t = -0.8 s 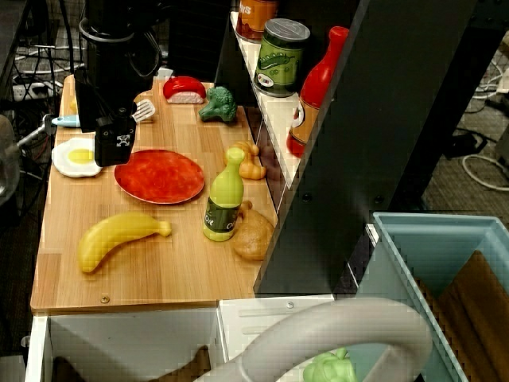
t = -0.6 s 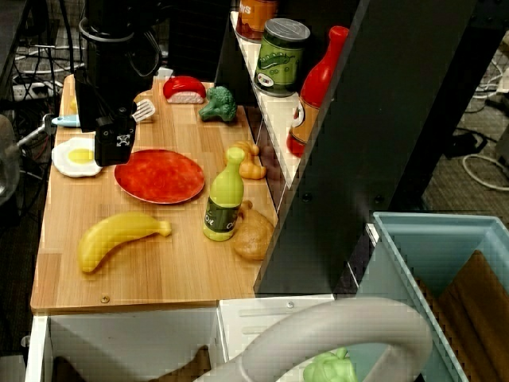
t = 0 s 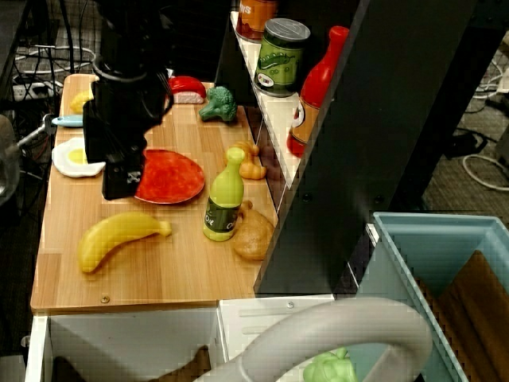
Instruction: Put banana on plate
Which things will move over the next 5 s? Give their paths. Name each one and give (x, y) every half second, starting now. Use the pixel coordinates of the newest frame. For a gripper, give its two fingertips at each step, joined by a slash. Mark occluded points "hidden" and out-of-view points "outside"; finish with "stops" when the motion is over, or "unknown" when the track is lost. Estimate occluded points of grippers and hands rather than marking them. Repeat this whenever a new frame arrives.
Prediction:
yellow banana: (118, 236) (118, 236) (118, 236) (118, 236) (118, 236) (118, 236) (118, 236) (117, 225) (125, 200) (145, 163) (156, 158)
black robot gripper: (99, 161)/(119, 196) (114, 187)/(137, 224) (119, 190)/(140, 228) (112, 193)/(133, 229) (113, 198)/(136, 233) (117, 206)/(142, 241) (111, 210)/(134, 245) (110, 203)/(130, 235) (120, 181)/(138, 212) (141, 146)/(159, 176) (152, 142)/(170, 170)

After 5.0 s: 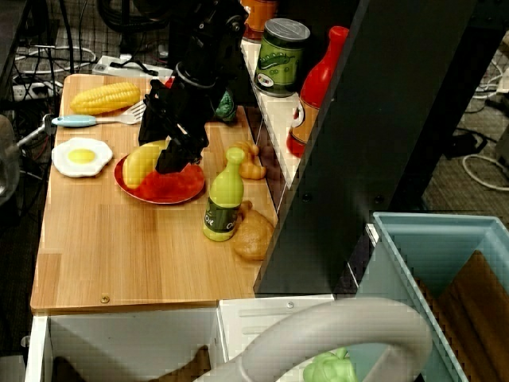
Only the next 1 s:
yellow banana: (156, 158) (157, 174) (157, 174)

